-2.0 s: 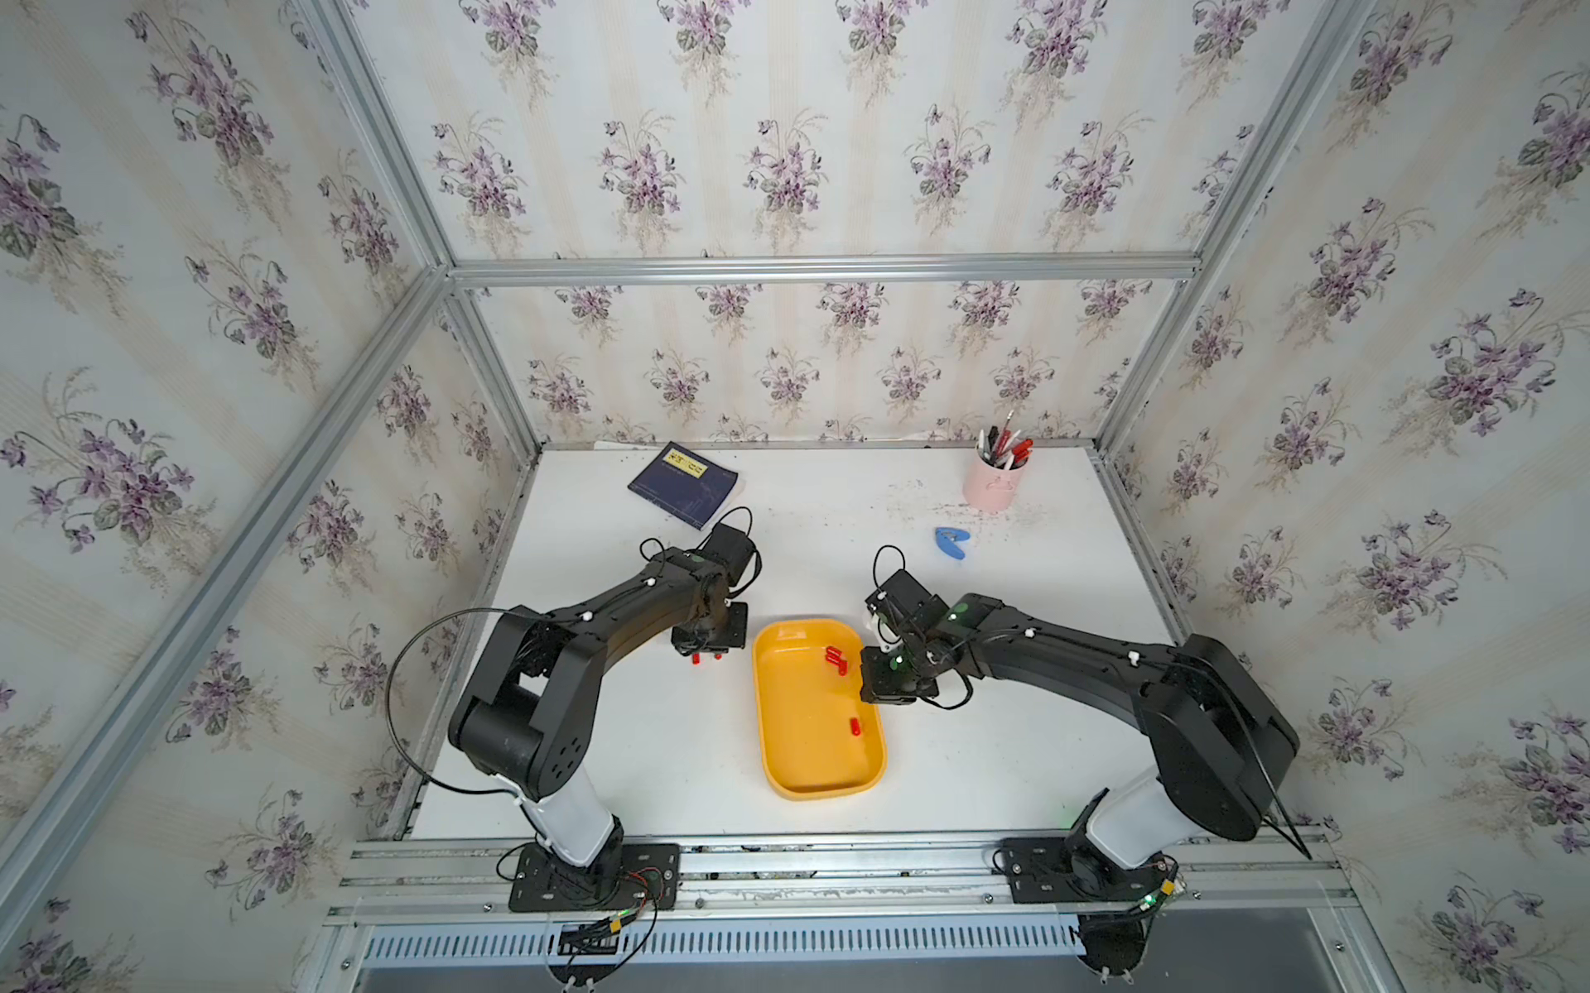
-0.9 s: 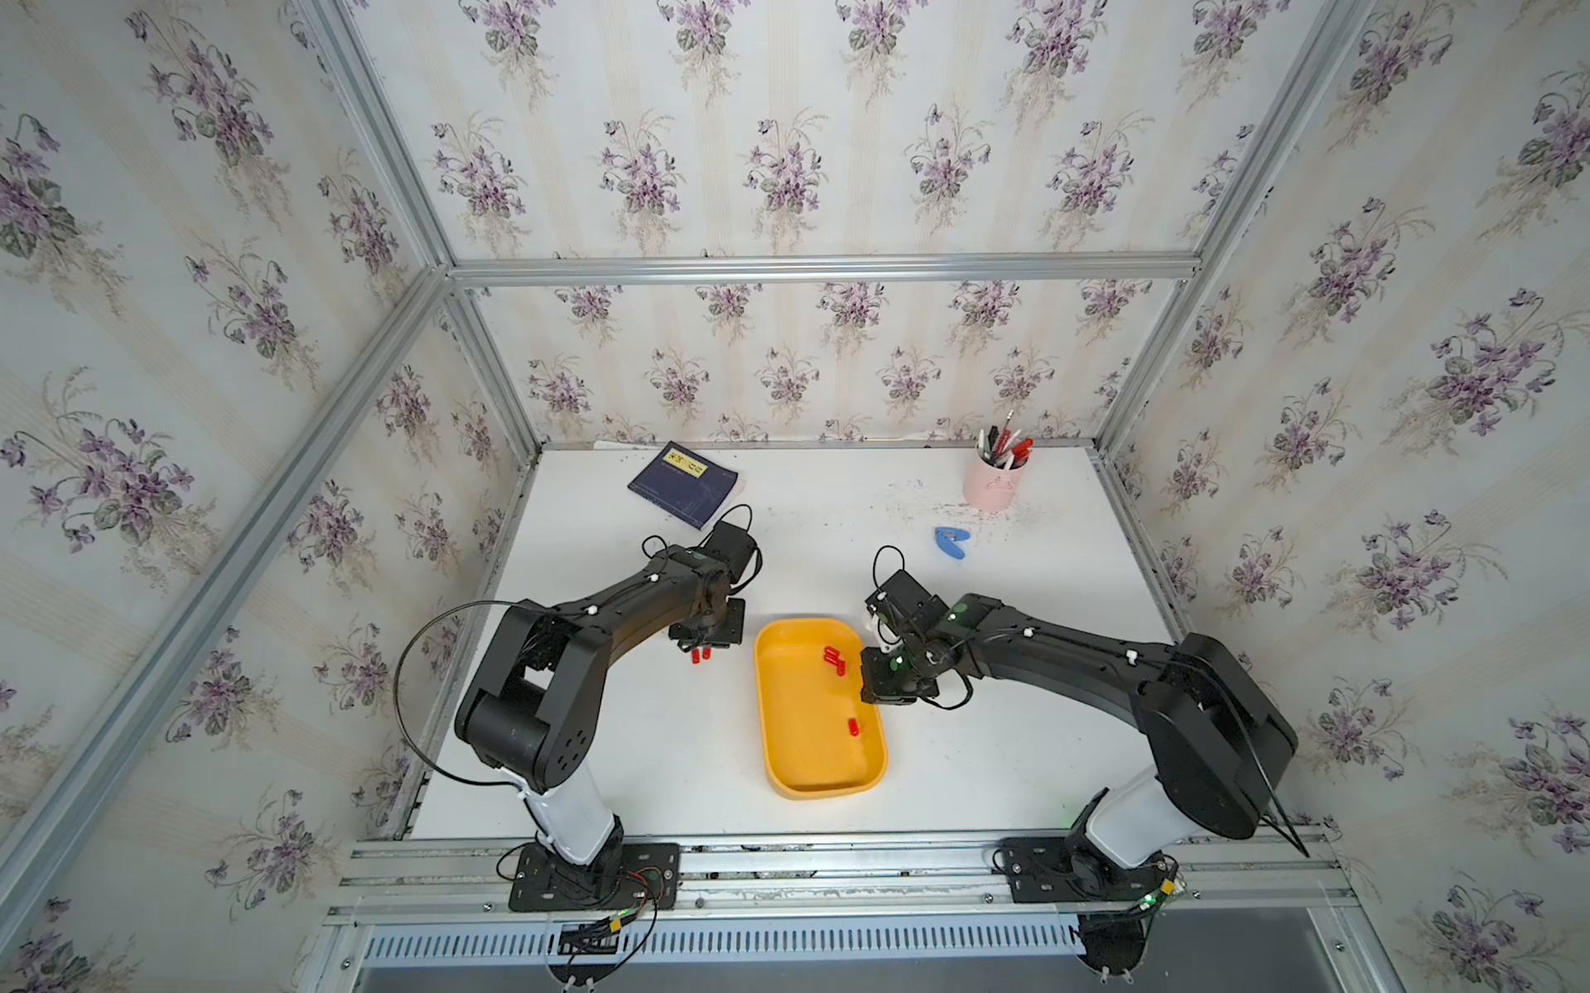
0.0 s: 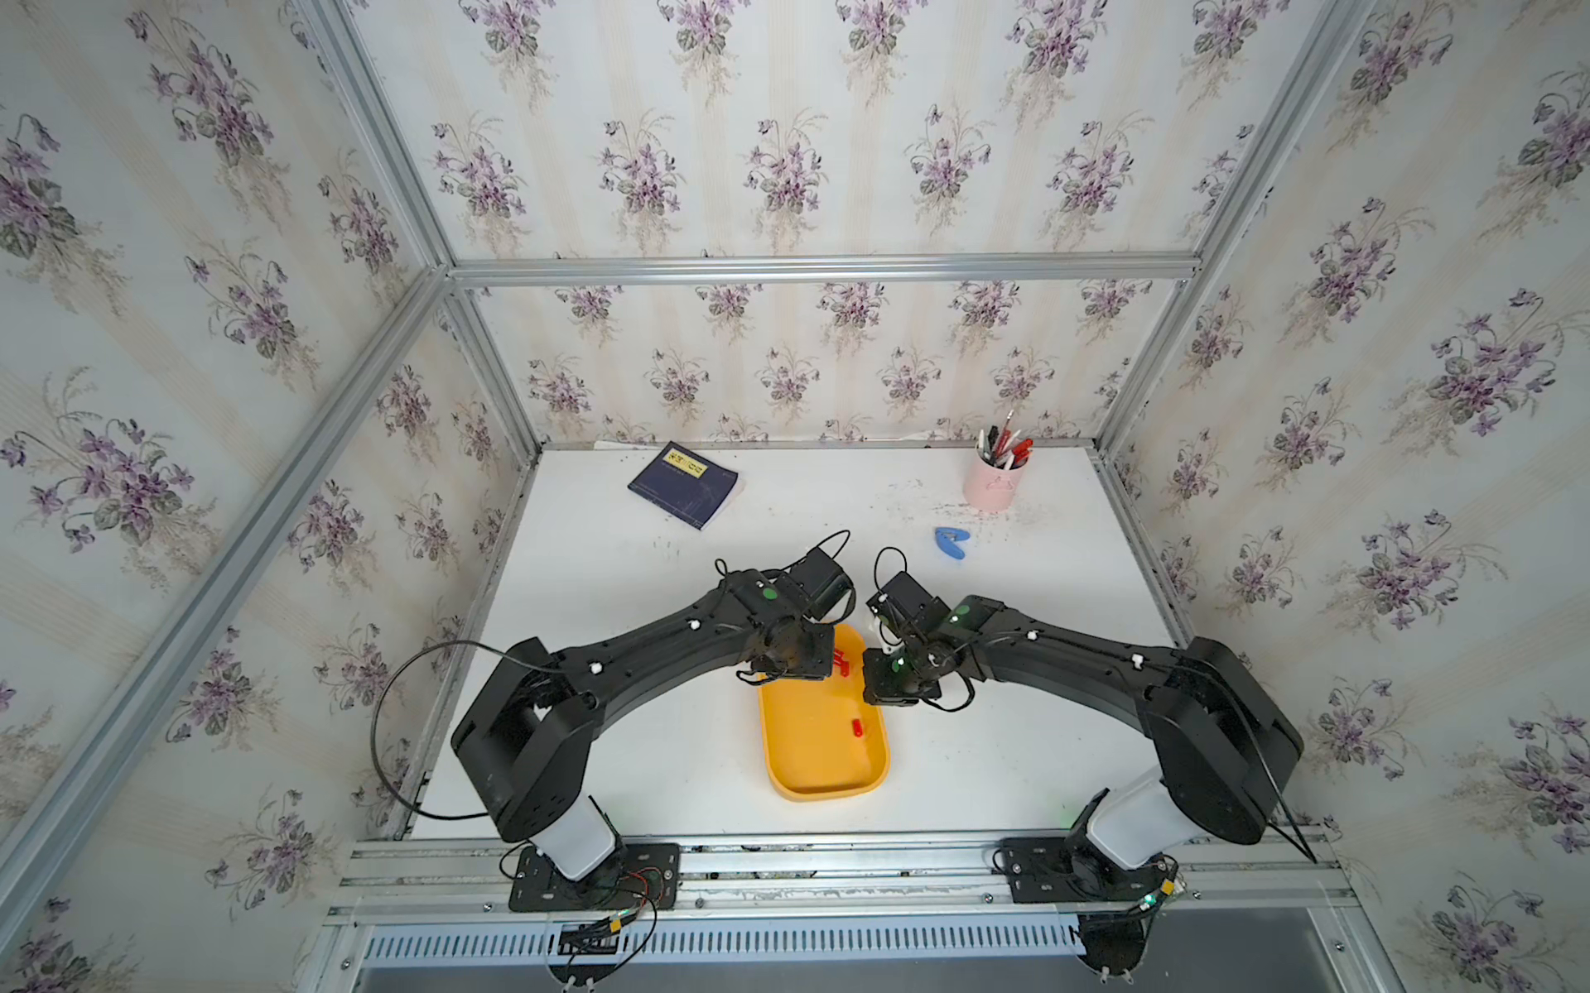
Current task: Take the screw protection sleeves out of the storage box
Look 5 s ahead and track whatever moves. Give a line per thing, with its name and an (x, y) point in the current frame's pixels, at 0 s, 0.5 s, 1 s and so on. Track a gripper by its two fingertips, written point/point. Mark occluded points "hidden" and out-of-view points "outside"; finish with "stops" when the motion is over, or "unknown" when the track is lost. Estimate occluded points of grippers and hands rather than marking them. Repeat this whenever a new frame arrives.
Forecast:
robot's left gripper: (799, 664)/(819, 665) (831, 668)/(848, 666) (841, 668)/(856, 665) (846, 672)/(854, 670) (827, 685)/(844, 681) (827, 695)/(846, 691) (815, 685)/(833, 680) (835, 680)/(851, 674) (840, 683)/(844, 682) (828, 671)/(833, 671) (743, 626)/(749, 624)

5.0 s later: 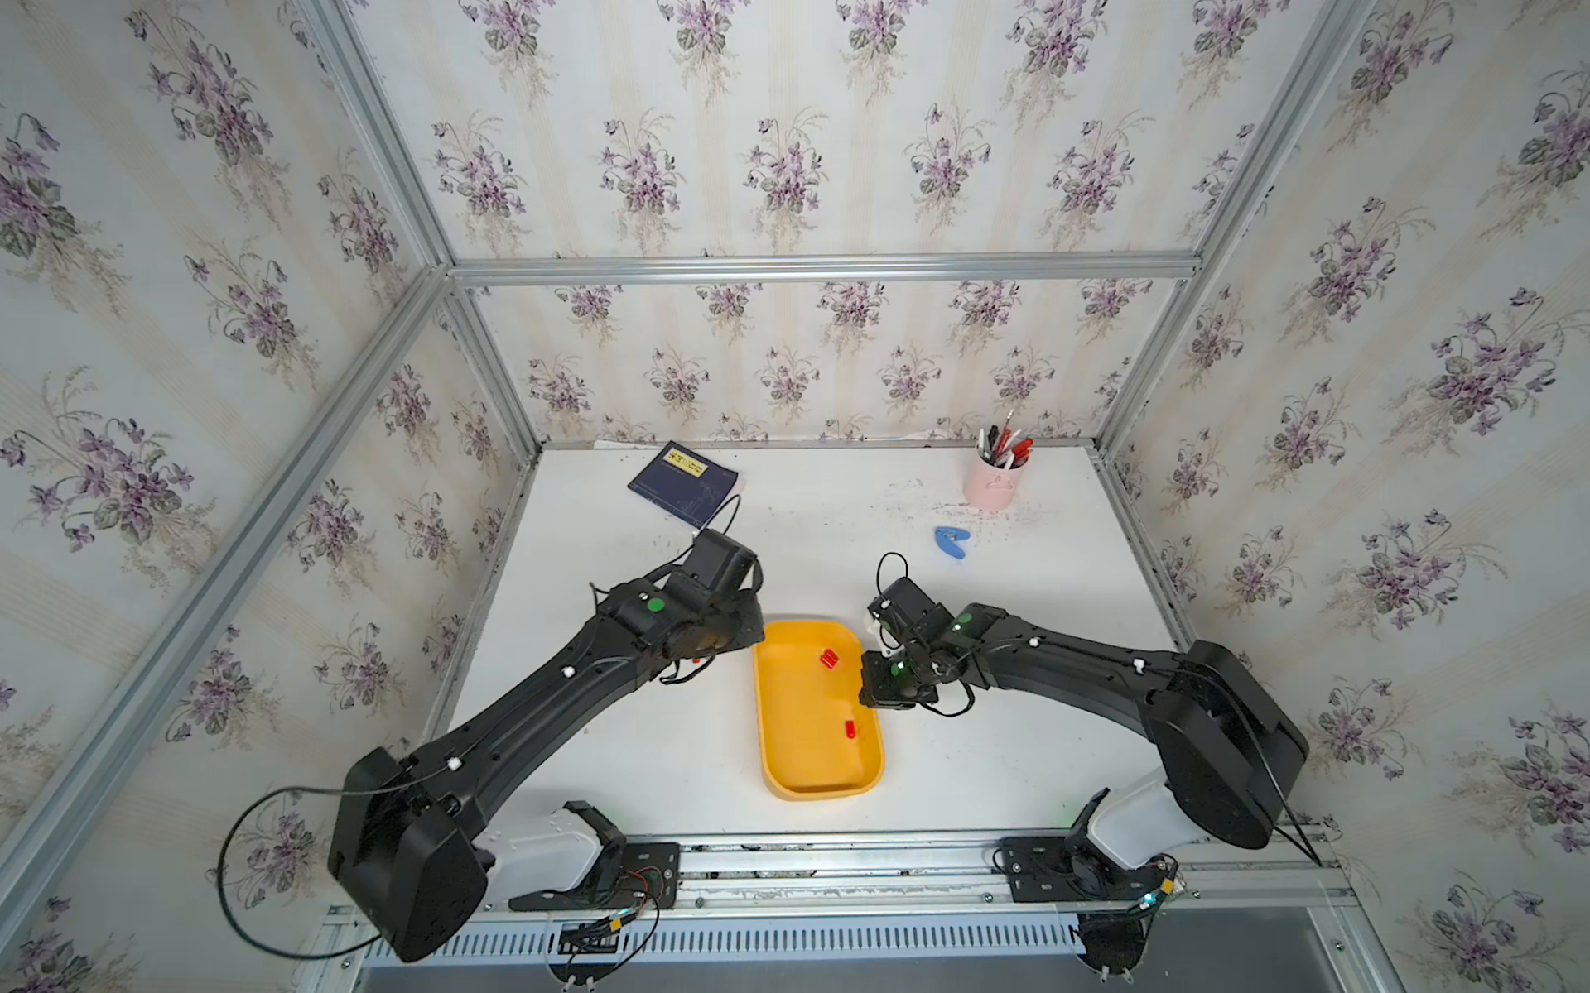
robot's left gripper: (743, 626)/(749, 624) (726, 641)/(732, 641) (729, 643)/(733, 643) (724, 646)/(729, 647) (718, 648)/(728, 649) (715, 640)/(731, 641) (766, 624)/(787, 625) (802, 679)/(823, 675) (819, 666)/(837, 657) (826, 664)/(842, 656) (833, 660)/(836, 658)

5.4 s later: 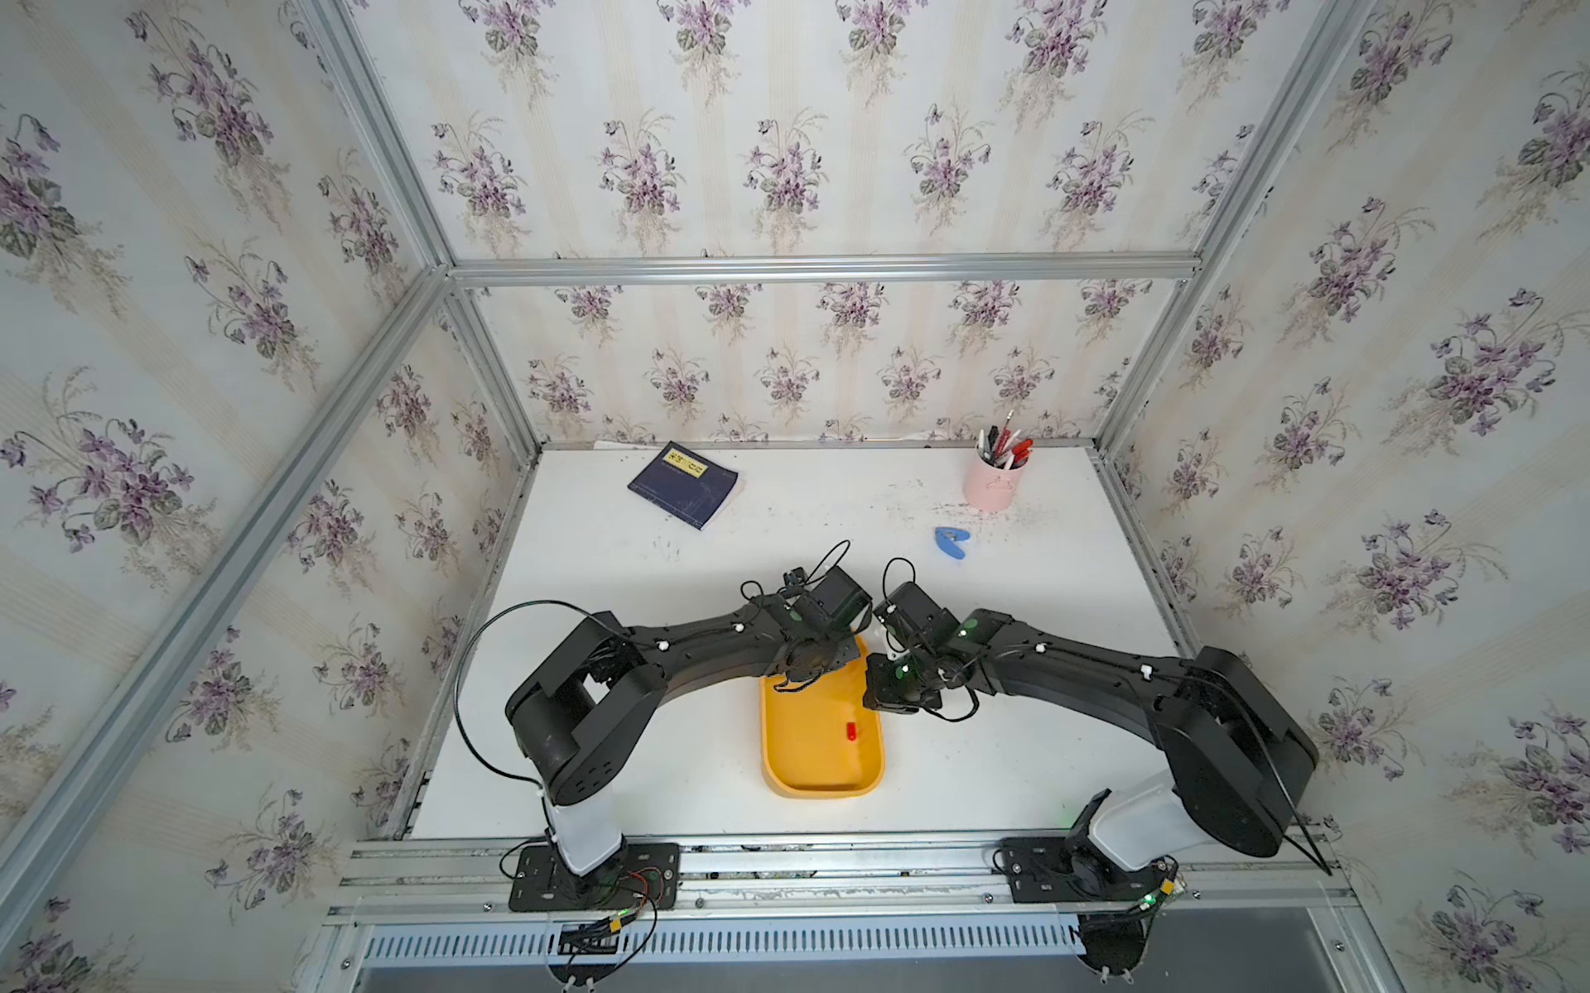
robot's left gripper: (832, 653)/(835, 652) (829, 667)/(839, 663) (835, 664)/(842, 661) (828, 658)/(830, 657) (830, 636)/(833, 636) (748, 620)/(753, 620) (742, 652)/(746, 652) (739, 652)/(742, 652) (732, 649)/(736, 650) (725, 646)/(737, 648) (723, 638)/(741, 641)

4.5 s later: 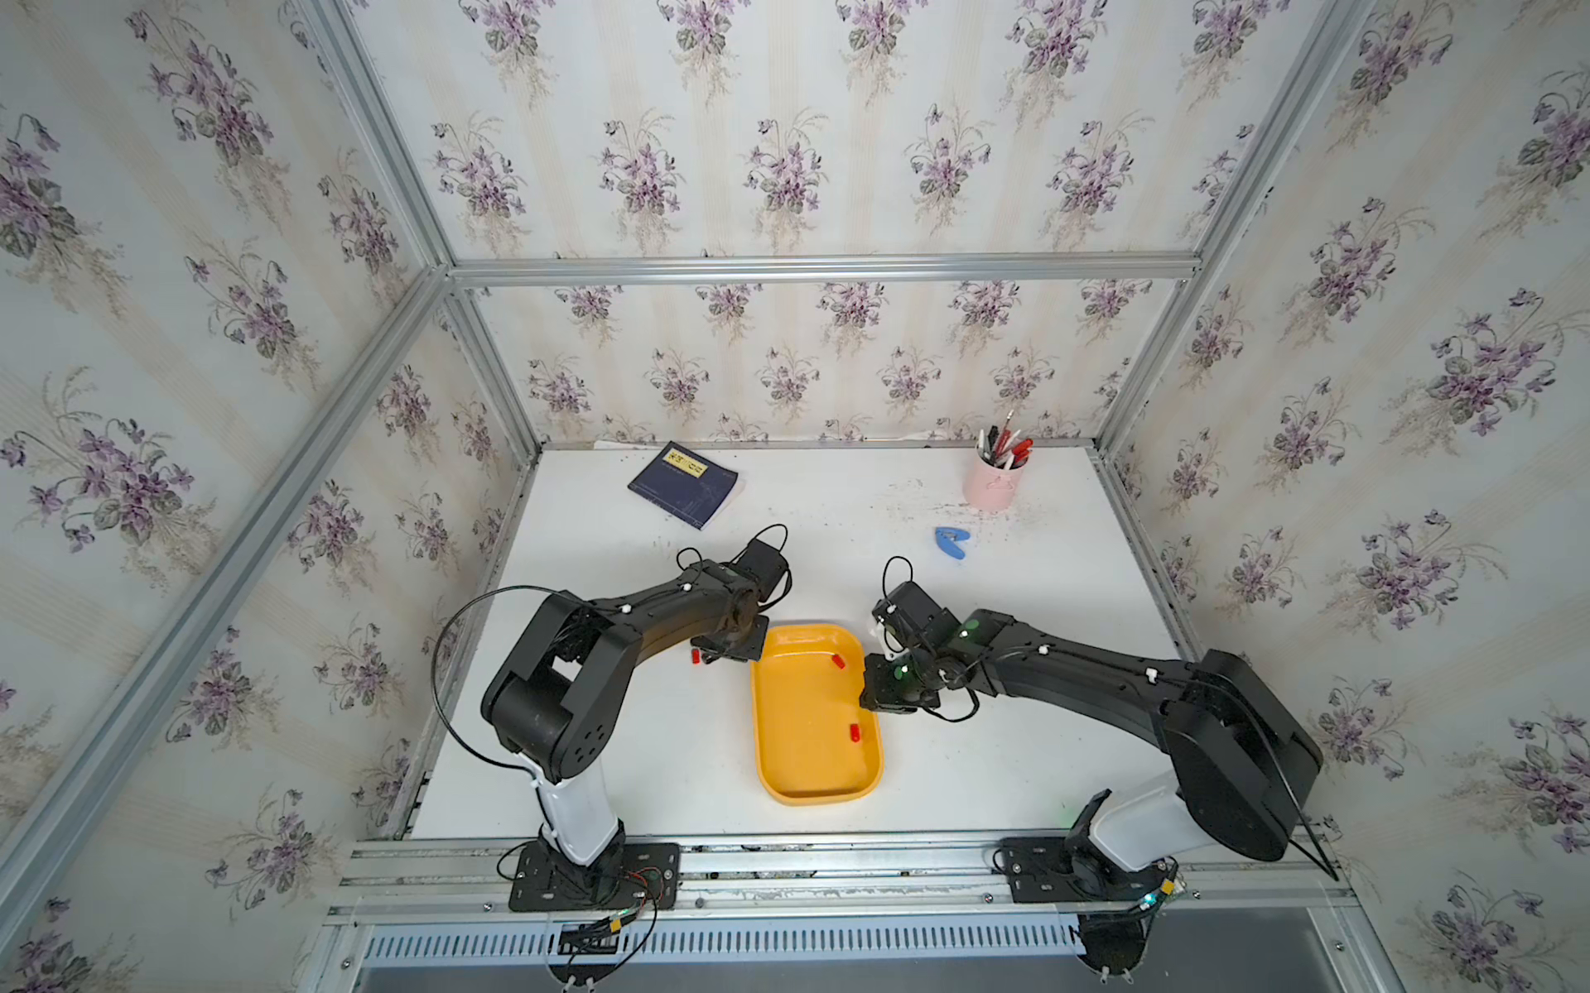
robot's left gripper: (724, 645)/(738, 648) (723, 637)/(741, 641) (757, 617)/(777, 619) (806, 660)/(825, 655) (826, 667)/(841, 660) (834, 661)/(847, 653) (842, 658)/(846, 656) (843, 638)/(847, 637) (754, 599)/(760, 598) (735, 626)/(740, 626) (739, 637)/(744, 638)

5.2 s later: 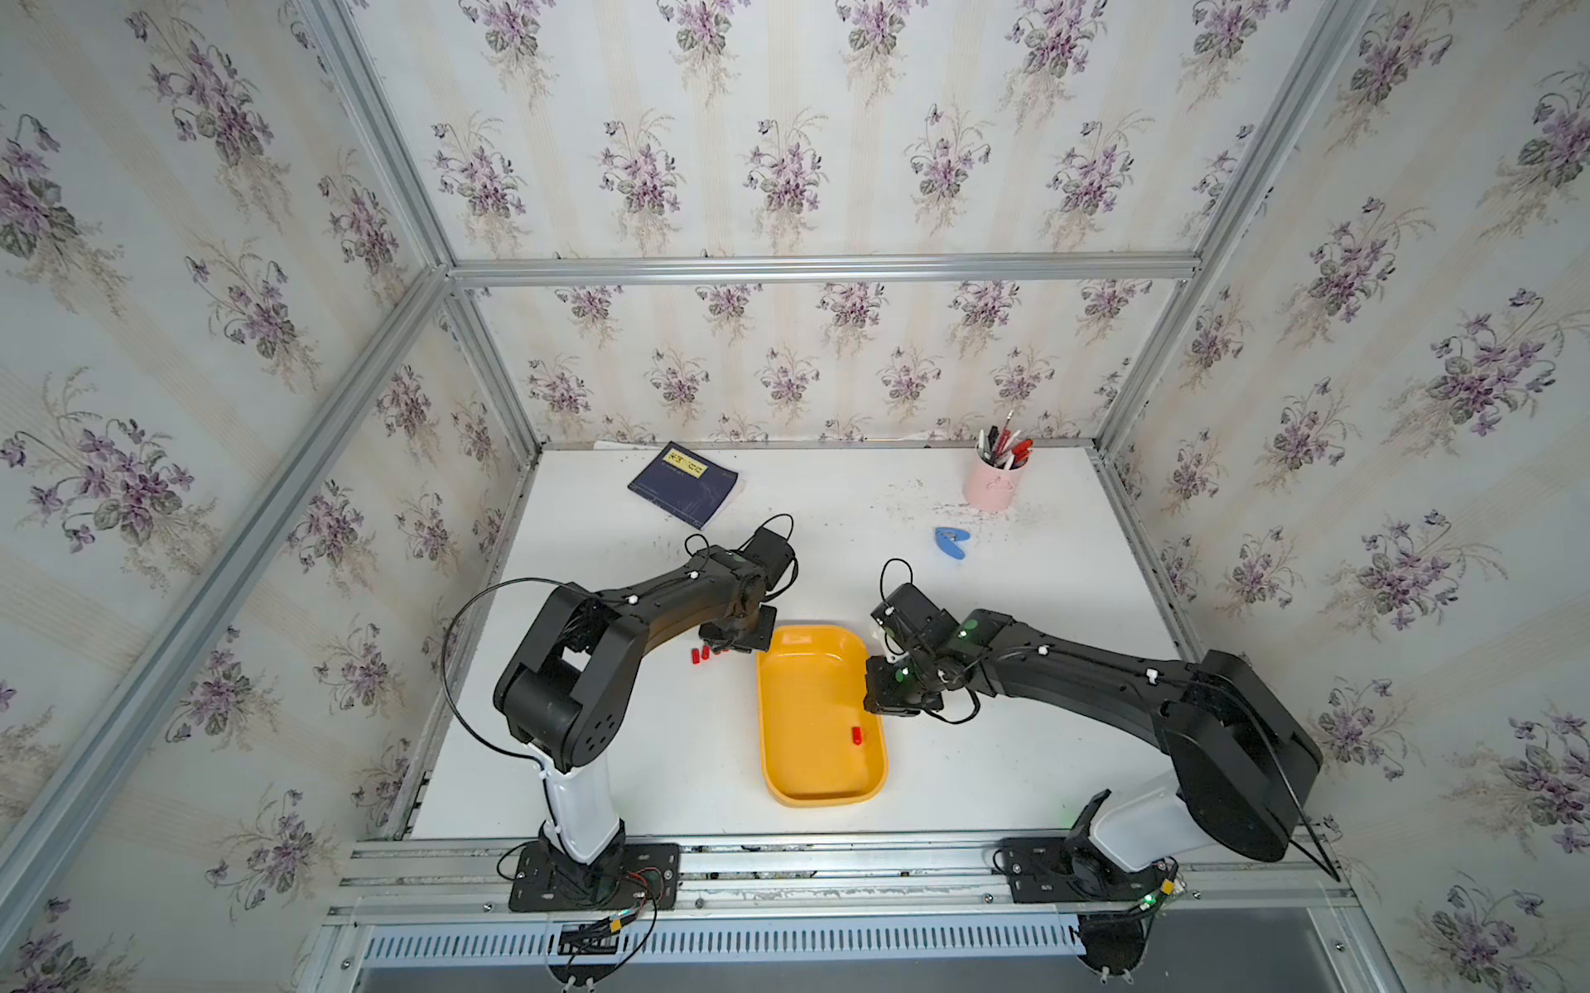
robot's left gripper: (738, 641)/(743, 642) (738, 638)/(743, 639) (731, 634)/(745, 637) (733, 613)/(750, 615) (794, 660)/(813, 660) (837, 721)/(855, 716) (850, 721)/(864, 715) (858, 729)/(872, 723) (866, 732)/(876, 728) (871, 730)/(873, 730) (850, 685)/(852, 684)

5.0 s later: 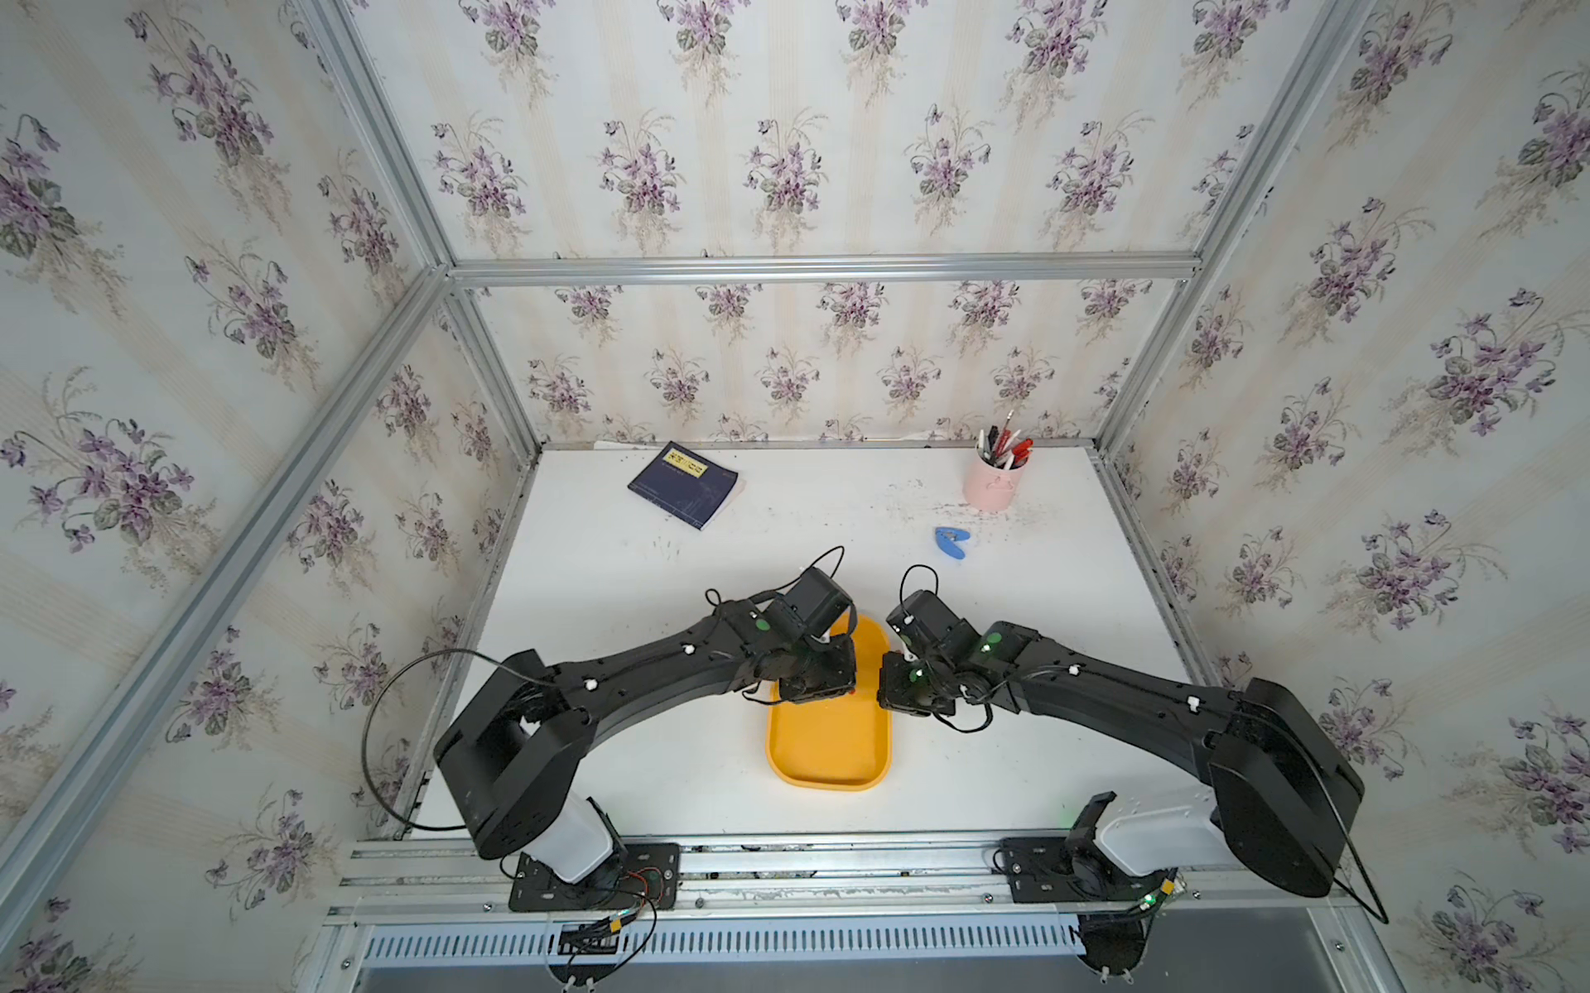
yellow storage box: (830, 698) (830, 698) (829, 699) (827, 703) (825, 702) (823, 701) (822, 698) (821, 695) (818, 688) (812, 674) (807, 665)
robot's left gripper: (850, 685)/(852, 685) (726, 637)/(730, 635) (678, 656)/(682, 655) (673, 666)/(677, 666) (677, 662)/(682, 663) (679, 660)/(689, 661) (678, 656)/(690, 656) (649, 649)/(664, 647) (652, 639)/(670, 636) (654, 628)/(682, 622) (636, 595)/(695, 582)
robot's right gripper: (880, 696)/(883, 697) (880, 696)/(883, 696) (879, 698)/(883, 698) (875, 698)/(879, 699) (873, 698)/(877, 698) (872, 697)/(875, 698) (872, 697)/(875, 698) (871, 694)/(874, 695) (868, 682)/(872, 682) (855, 658)/(858, 659) (862, 617)/(893, 619)

